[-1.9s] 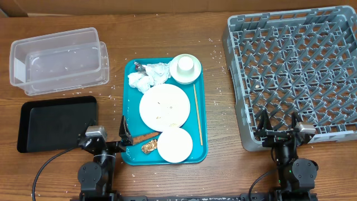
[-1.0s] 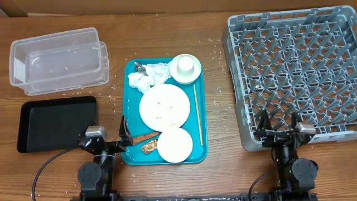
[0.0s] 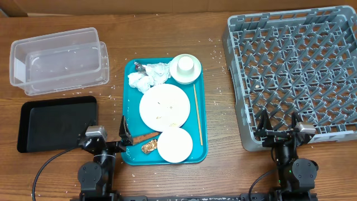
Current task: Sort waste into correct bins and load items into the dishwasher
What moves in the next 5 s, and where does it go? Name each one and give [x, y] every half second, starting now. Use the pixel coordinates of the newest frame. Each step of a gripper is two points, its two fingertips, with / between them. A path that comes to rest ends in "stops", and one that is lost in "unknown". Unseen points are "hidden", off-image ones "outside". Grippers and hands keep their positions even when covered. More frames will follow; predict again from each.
robot's left gripper: [93, 120]/[122, 116] [93, 120]/[122, 116] [93, 120]/[122, 116] [92, 120]/[121, 116] [107, 109]/[127, 115] [117, 97]/[143, 108] [117, 44]/[144, 50] [121, 61]/[151, 63] [134, 74]/[160, 76] [144, 74]/[160, 75] [146, 72]/[158, 71]

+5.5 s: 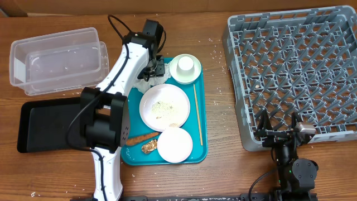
crumpled white napkin: [158, 73] [157, 73] [156, 73] [158, 72] [160, 68] [132, 44] [81, 36] [76, 57] [81, 63] [84, 62] [84, 62]
robot's left gripper: [147, 75]/[157, 74] [151, 75]/[152, 75] [149, 66]/[149, 66] [156, 66]/[156, 66] [161, 63]/[162, 63] [145, 35]/[145, 35] [74, 31]/[74, 31] [57, 41]/[63, 36] [72, 49]/[89, 30] [120, 51]/[139, 38] [133, 63]/[148, 49]

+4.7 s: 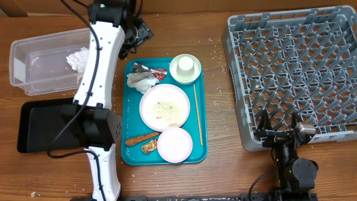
red and silver wrapper: [150, 70] [150, 70] [150, 70] [150, 70] [150, 71] [150, 71] [119, 70] [88, 68] [57, 67] stops
robot's left gripper: [127, 52]/[144, 38] [138, 69]/[152, 57] [141, 70]/[152, 60] [141, 69]/[148, 62] [142, 68]/[147, 63] [142, 65]/[142, 65] [95, 25]/[95, 25] [43, 58]/[49, 41] [76, 59]/[81, 50] [119, 67]/[130, 58] [128, 77]/[142, 60]

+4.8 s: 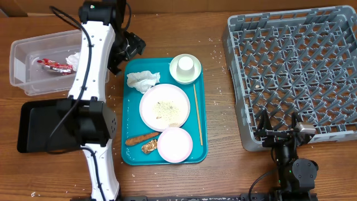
crumpled white napkin: [143, 82] [143, 82] [143, 82] [143, 82] [143, 82] [143, 82] [144, 82] [124, 73] [91, 60] [71, 57] [70, 66]
robot's left gripper: [122, 72]/[139, 54] [137, 84]/[149, 69] [141, 81]/[152, 68] [140, 85]/[150, 74] [140, 85]/[149, 75] [140, 85]/[149, 75] [141, 86]/[146, 81] [142, 71]/[142, 71] [104, 37]/[104, 37] [48, 61]/[57, 41] [73, 52]/[89, 30]

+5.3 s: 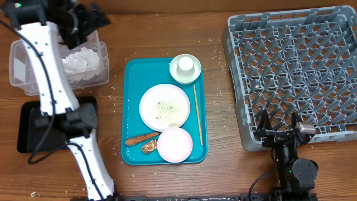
robot's left gripper: [90, 37]/[112, 21] [143, 32]/[171, 27] [107, 62]/[142, 59] [77, 86]/[107, 73] [68, 87]/[95, 68] [68, 83]/[93, 63] [68, 86]/[94, 65] [68, 86]/[94, 65] [68, 86]/[94, 65] [68, 86]/[93, 65] [67, 82]/[92, 61]
robot's right gripper: [264, 111]/[293, 112] [264, 111]/[293, 112] [264, 111]/[293, 112] [264, 110]/[292, 112] [242, 122]/[251, 118] [264, 121]/[265, 109] [266, 90]/[285, 83] [223, 45]/[250, 41] [183, 56]/[211, 50] [168, 45]/[195, 37] [174, 54]/[198, 48]

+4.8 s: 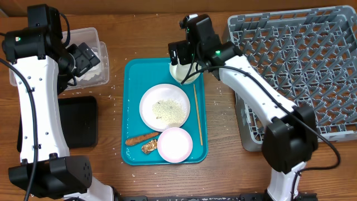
small white cup: [185, 65] hidden hidden hidden hidden hidden [261, 32] [339, 57] [338, 76] [331, 82] [331, 82]
robot's left gripper: [68, 85]/[93, 64] [67, 78]/[92, 57] [67, 78]/[92, 57] [67, 78]/[92, 57] [66, 78]/[91, 58] [65, 78]/[90, 58] [65, 78]/[90, 58] [61, 78]/[87, 58] stops
robot's right gripper: [171, 52]/[196, 46] [172, 62]/[196, 57] [173, 69]/[197, 64] [176, 71]/[197, 67] [180, 68]/[195, 65] [181, 51]/[197, 49] [278, 12]/[295, 19] [352, 47]/outside [341, 58]/outside [335, 57]/outside [267, 18]/[285, 31]

